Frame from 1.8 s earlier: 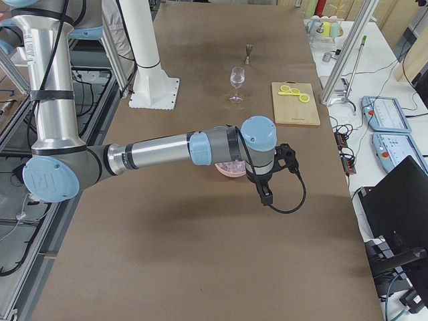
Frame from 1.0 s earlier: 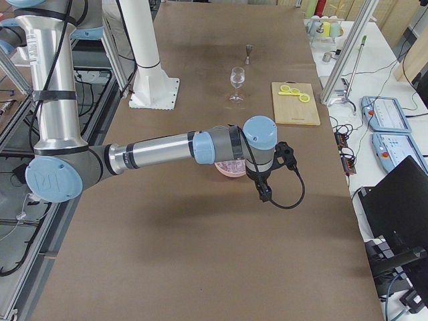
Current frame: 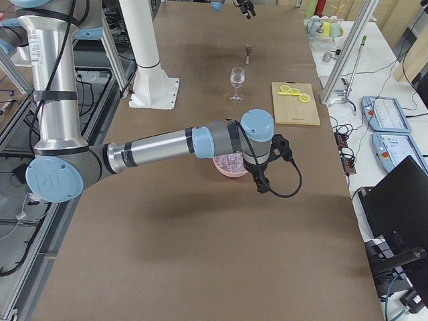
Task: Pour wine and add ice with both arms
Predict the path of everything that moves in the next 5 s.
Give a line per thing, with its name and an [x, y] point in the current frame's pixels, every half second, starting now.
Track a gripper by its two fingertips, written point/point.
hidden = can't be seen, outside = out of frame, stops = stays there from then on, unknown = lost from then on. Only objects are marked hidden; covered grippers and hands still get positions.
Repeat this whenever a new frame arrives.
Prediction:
robot's left gripper: [254, 17]/[249, 20] [249, 31]/[244, 35] [246, 38]/[239, 42] [246, 45]/[240, 49] [248, 47]/[243, 52] [248, 51]/[243, 57] [248, 54]/[244, 60] [249, 56]/[244, 61] [249, 58]/[247, 60] [254, 55]/[253, 57] [256, 55]/[255, 56]

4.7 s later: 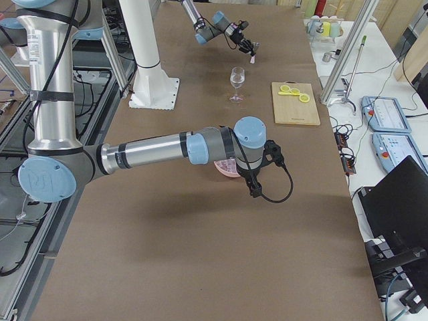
robot's left gripper: [255, 55]/[253, 56] [257, 54]/[255, 55] [255, 56]/[253, 57] [254, 56]/[252, 58] [253, 56]/[251, 58] [251, 59]/[248, 61] [252, 58]/[249, 61] [248, 61]/[245, 64] [250, 60]/[247, 63] [253, 59]/[250, 62] [255, 57]/[253, 60]
robot's right gripper: [243, 173]/[253, 193] [244, 171]/[255, 192] [245, 172]/[256, 193] [245, 173]/[253, 195] [241, 178]/[248, 201] [235, 180]/[240, 203] [232, 180]/[236, 203] stops

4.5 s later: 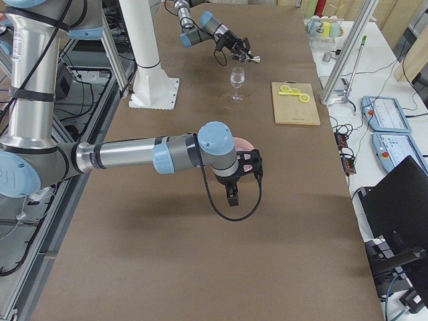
steel jigger: [249, 58] [251, 57] [252, 57] [253, 56] [254, 55] [255, 52] [255, 48] [261, 39] [266, 30] stops
robot's left gripper: [253, 59]/[250, 62] [255, 57]/[253, 60] [256, 56]/[254, 59] [256, 56]/[255, 58] [257, 55]/[255, 58] [257, 53]/[255, 55] [258, 49]/[256, 53] [264, 38]/[263, 40] [267, 31]/[266, 33] stops
robot's right gripper: [233, 178]/[236, 201] [233, 177]/[236, 200] [233, 174]/[237, 197] [233, 173]/[236, 197] [234, 171]/[237, 195] [234, 170]/[237, 194] [235, 169]/[238, 193] [236, 166]/[240, 189] [239, 162]/[243, 185] [242, 158]/[247, 180] [242, 157]/[248, 178]

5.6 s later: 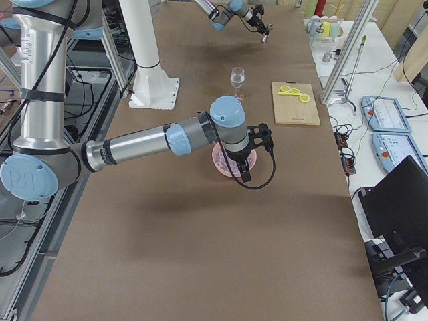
clear ice cube: [235, 162] [235, 162] [235, 162] [235, 162] [235, 162] [235, 162] [235, 162] [235, 160] [237, 139] [239, 117] [240, 96]
robot's left gripper: [267, 33]/[267, 36] [262, 28]/[262, 35] [251, 26]/[250, 31] [255, 11]/[255, 15] [258, 2]/[257, 7] outside/[259, 5] stops
robot's right gripper: [241, 157]/[247, 178] [242, 156]/[248, 178] [245, 153]/[252, 174] [251, 145]/[258, 163] [242, 143]/[246, 159] [234, 147]/[238, 162] [231, 149]/[235, 162] [229, 152]/[233, 164] [232, 154]/[233, 159] [236, 139]/[237, 143] [239, 91]/[240, 94]

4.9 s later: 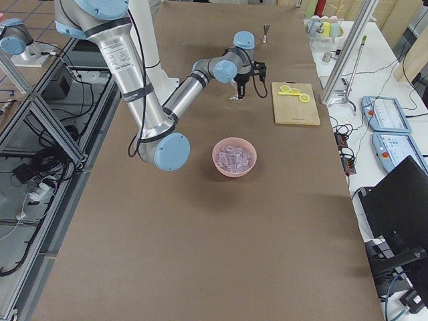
clear ice cube: [241, 98] [237, 73] [237, 71] [239, 71] [238, 75] [237, 80] stops
robot's left gripper: outside/[261, 4] outside/[261, 4] outside/[261, 4] outside/[261, 4] outside/[261, 3] outside/[261, 3] outside/[261, 4] outside outside outside outside
robot's right gripper: [240, 95]/[240, 99] [236, 69]/[236, 72] [237, 64]/[237, 67] [239, 65]/[239, 69] [243, 61]/[242, 74] [252, 87]/[253, 101] [261, 135]/[266, 152] [257, 185]/[264, 207] [253, 209]/[261, 233] [249, 214]/[255, 239] [249, 209]/[255, 234]

